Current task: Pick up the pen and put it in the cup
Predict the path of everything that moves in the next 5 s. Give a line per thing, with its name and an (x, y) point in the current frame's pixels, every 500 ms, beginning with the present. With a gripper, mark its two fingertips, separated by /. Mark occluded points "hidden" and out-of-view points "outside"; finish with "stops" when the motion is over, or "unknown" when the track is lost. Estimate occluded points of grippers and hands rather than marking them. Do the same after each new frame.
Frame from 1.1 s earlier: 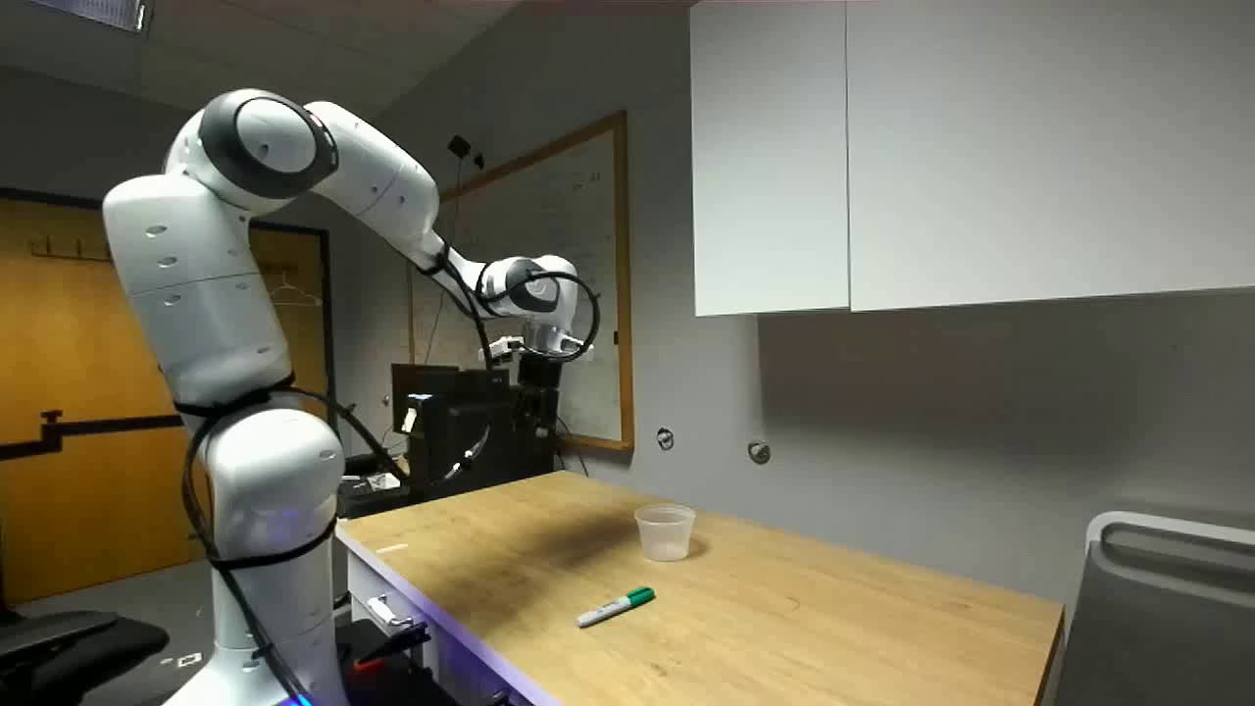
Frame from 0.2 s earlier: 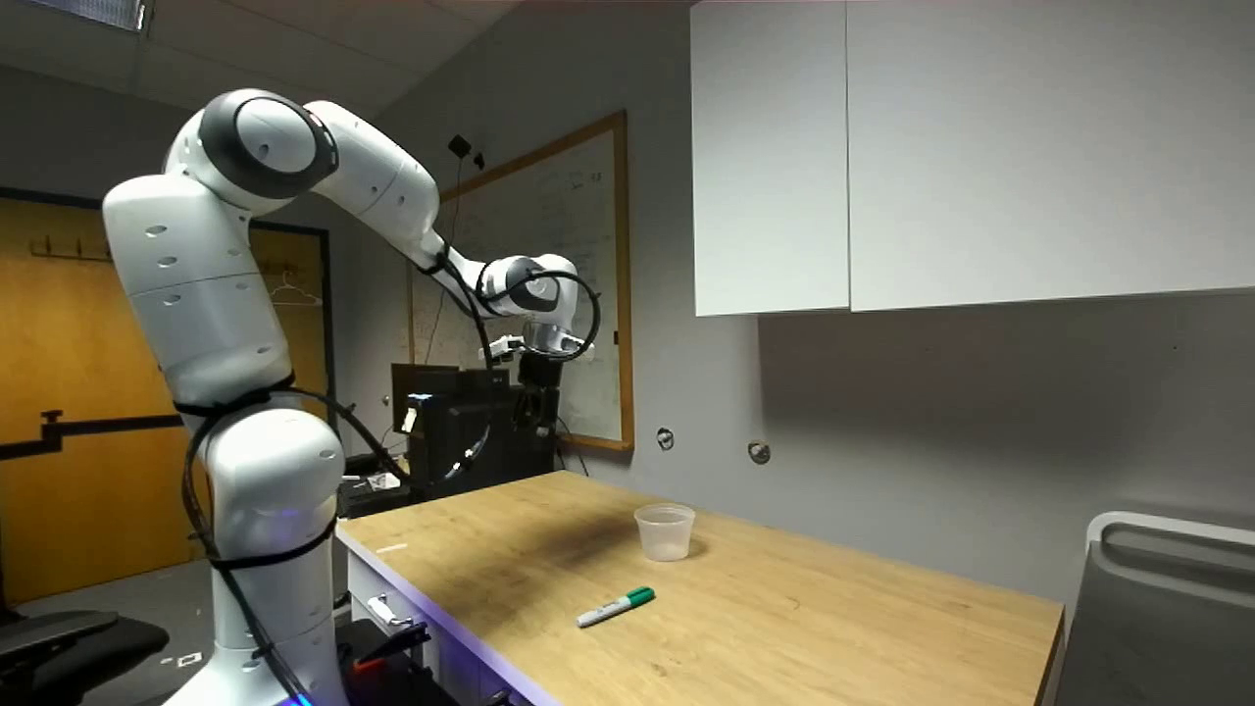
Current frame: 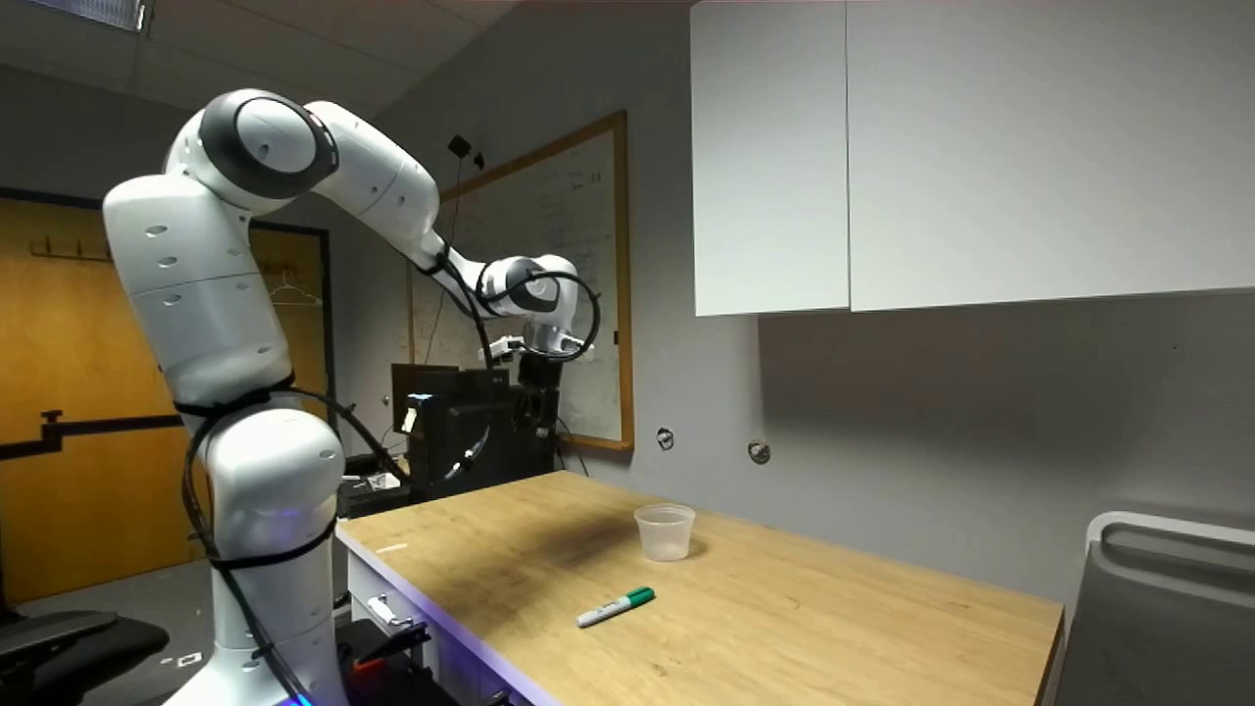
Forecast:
green-capped marker pen: (616, 606) (616, 606) (616, 606) (616, 606) (616, 606) (616, 606) (616, 606) (614, 605) (613, 578) (620, 533) (627, 489)
gripper: (538, 447)/(520, 445) (543, 450)/(525, 448) (578, 467)/(556, 460) (612, 501)/(583, 486) (624, 543)/(590, 524) (632, 580)/(597, 556) (636, 607)/(602, 578) (630, 615)/(609, 595) (624, 606)/(615, 598) (630, 567)/(624, 561) (635, 491)/(633, 486)

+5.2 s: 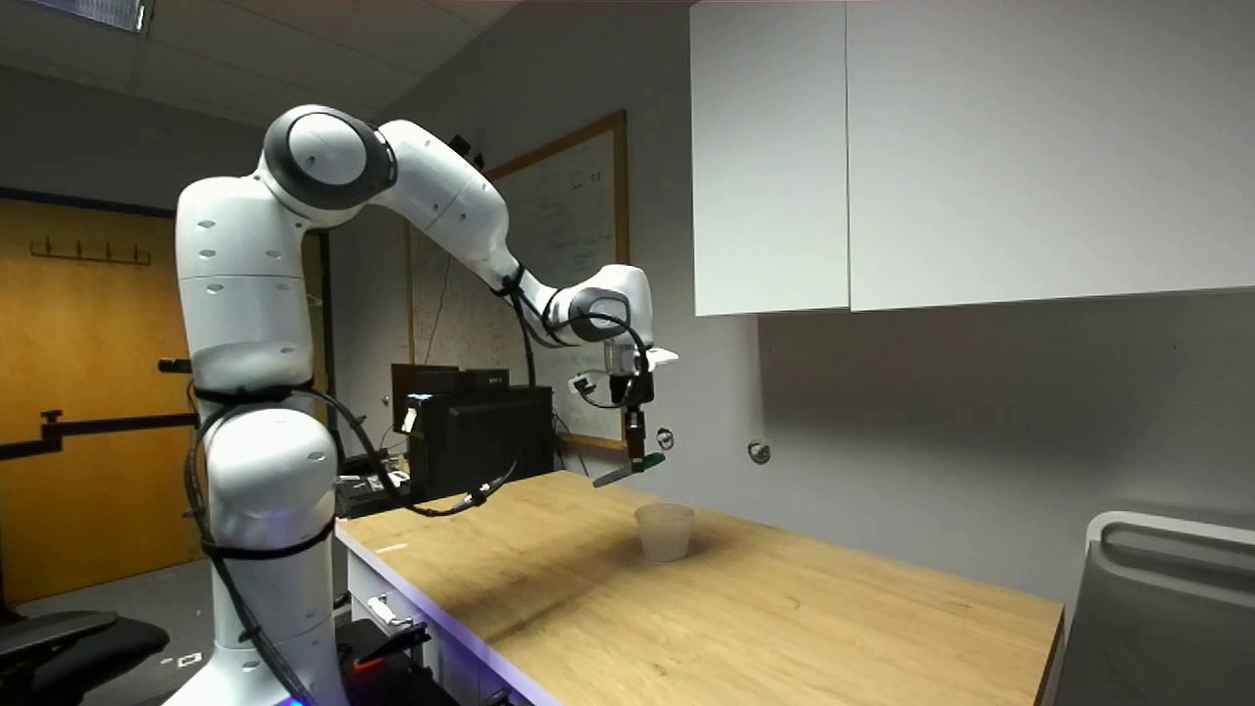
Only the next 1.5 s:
green-capped marker pen: (630, 471) (657, 453) (670, 460) (675, 479)
gripper: (639, 471)/(639, 467) (662, 447)/(665, 444) (685, 454)/(690, 451) (679, 475)/(684, 473)

